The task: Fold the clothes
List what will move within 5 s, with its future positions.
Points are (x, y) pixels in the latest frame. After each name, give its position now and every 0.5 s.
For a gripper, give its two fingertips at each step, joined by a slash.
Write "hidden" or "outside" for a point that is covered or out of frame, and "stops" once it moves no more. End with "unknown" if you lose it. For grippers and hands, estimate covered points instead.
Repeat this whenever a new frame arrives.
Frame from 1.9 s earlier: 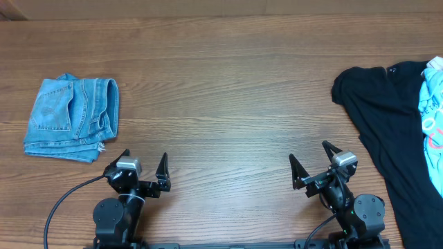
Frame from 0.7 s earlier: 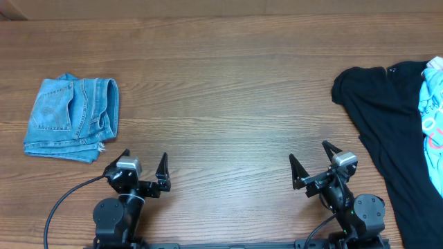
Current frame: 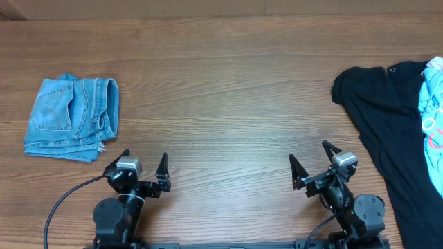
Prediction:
black shirt: (397, 144) (397, 144) (397, 144) (397, 144) (397, 144) (397, 144) (397, 144) (366, 142) (313, 139) (281, 137) (281, 137)
robot's left gripper: (128, 152)/(163, 153) (126, 151)/(162, 152) (122, 142)/(159, 144) (128, 84)/(164, 80) (142, 69)/(173, 68) (162, 75)/(192, 77) (167, 76)/(197, 79) (168, 76)/(196, 78) (147, 62)/(183, 65) (180, 88)/(204, 92) (184, 134)/(193, 135)
robot's right gripper: (291, 156)/(323, 143) (291, 156)/(323, 143) (303, 144)/(335, 131) (301, 101)/(335, 109) (370, 73)/(390, 92) (329, 62)/(349, 74) (333, 80)/(344, 87) (314, 77)/(314, 77) (210, 111)/(219, 107) (290, 94)/(309, 102) (295, 102)/(316, 112)

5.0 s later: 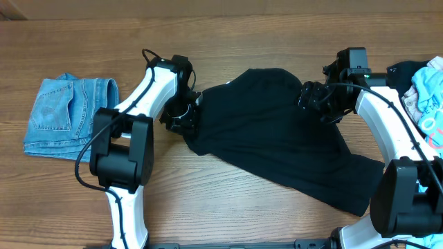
black shirt: (281, 137) (220, 118) (215, 121) (216, 111) (218, 101) (220, 91) (223, 92) (230, 93) (237, 92) stops
robot's left gripper: (184, 134)/(193, 135) (142, 85)/(143, 85) (139, 86)/(144, 85) (137, 86)/(147, 84) (137, 84)/(147, 83) (135, 83)/(149, 81) (135, 83)/(150, 81) (135, 84)/(150, 81) (135, 84)/(151, 81) (156, 105)/(169, 103) (186, 145)/(194, 147)
robot's right gripper: (295, 102)/(316, 112) (301, 106)/(325, 116) (278, 134)/(298, 136) (289, 152)/(300, 154) (291, 118)/(292, 118) (313, 86)/(337, 90) (304, 112)/(309, 115) (338, 102)/(338, 102) (317, 60)/(317, 60) (334, 95)/(334, 96) (336, 89)/(338, 90)

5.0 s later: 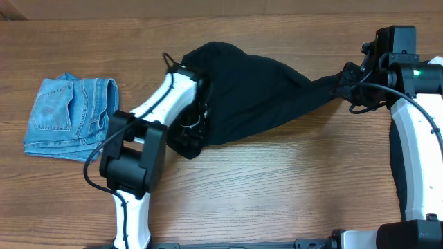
robot's left gripper: (186, 145)/(194, 147) (180, 115)/(189, 118) (188, 143)/(206, 151) (193, 154)/(193, 154) (154, 87)/(155, 87) (149, 90)/(149, 90) (161, 88)/(161, 88) stops
robot's right gripper: (336, 89)/(338, 90) (335, 77)/(336, 78) (318, 70)/(320, 71) (318, 70)/(319, 71) (331, 87)/(334, 88) (330, 115)/(333, 116) (322, 89)/(338, 96) (313, 117)/(315, 118) (312, 111)/(316, 113) (317, 104)/(323, 107) (303, 101)/(312, 107)

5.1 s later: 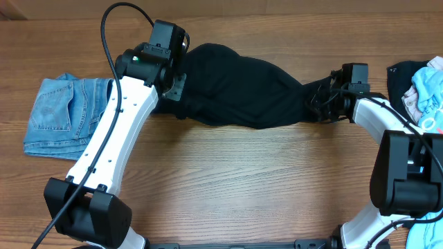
black shirt: (239, 91) (247, 86) (228, 92) (228, 94) (229, 94) (232, 93) (233, 95) (230, 99) (230, 99) (230, 100) (251, 83)
robot's left gripper: (161, 85)/(161, 85) (152, 71)/(152, 71) (146, 71)/(165, 75) (197, 142)/(211, 150) (190, 155)/(191, 155) (131, 104)/(131, 104) (145, 121)/(146, 121) (188, 135)/(203, 143) (190, 143)/(201, 150) (190, 155)/(190, 155) (133, 63)/(133, 63)
robot's right gripper: (305, 101)/(310, 104) (331, 91)/(332, 91) (344, 93)/(344, 93) (344, 93)/(344, 93) (345, 93)/(345, 93) (347, 97)/(347, 97) (345, 104)/(346, 104) (344, 105)/(344, 105) (344, 105)/(344, 105) (344, 104)/(344, 104) (357, 94)/(357, 94)

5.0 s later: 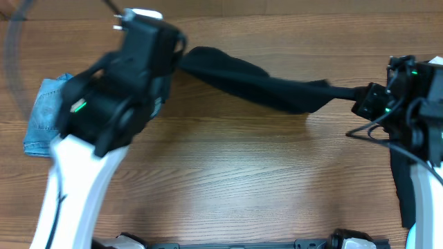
black shirt: (251, 83) (205, 112) (262, 55) (262, 48) (262, 64) (262, 64) (262, 64) (262, 71) (260, 83) (257, 98) (253, 111)
robot's left gripper: (133, 63)/(133, 63) (55, 39)/(55, 39) outside (145, 21)/(150, 24) (153, 38)/(175, 51) (183, 115)/(200, 118) (189, 124)/(189, 124) (159, 117)/(159, 117) (153, 121)/(153, 121) (145, 142)/(145, 142) (144, 132)/(148, 132)
robot's right gripper: (357, 94)/(357, 94) (401, 80)/(401, 80) outside (374, 74)/(377, 75) (353, 83)/(381, 95) (330, 95)/(351, 106) (330, 93)/(352, 104) (324, 121)/(345, 132) (340, 152)/(340, 152) (374, 153)/(374, 153) (363, 132)/(364, 133)

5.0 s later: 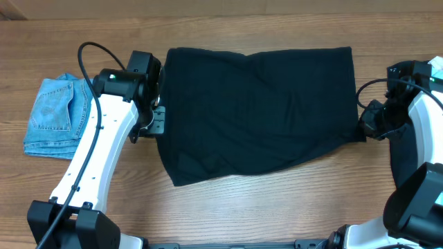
black shirt: (253, 111) (253, 111) (253, 110) (255, 101) (255, 100) (255, 100) (255, 100) (257, 97) (258, 95) (258, 95) (248, 98)
robot's left gripper: (144, 132)/(148, 132) (179, 162)/(192, 162) (179, 158)/(179, 158) (166, 119)/(167, 119) (162, 111)/(173, 112) (171, 124)/(184, 125) (175, 108)/(175, 108) (174, 86)/(174, 86) (149, 76)/(175, 79) (170, 127)/(184, 129) (149, 134)/(149, 133)
robot's right gripper: (363, 132)/(364, 133) (360, 132)/(361, 132) (361, 132)/(361, 133) (363, 119)/(364, 119) (363, 116)/(363, 116) (362, 117)/(363, 117) (362, 117)/(363, 117) (364, 112)/(365, 112) (355, 108)/(373, 123) (362, 114)/(383, 134) (353, 123)/(368, 136)

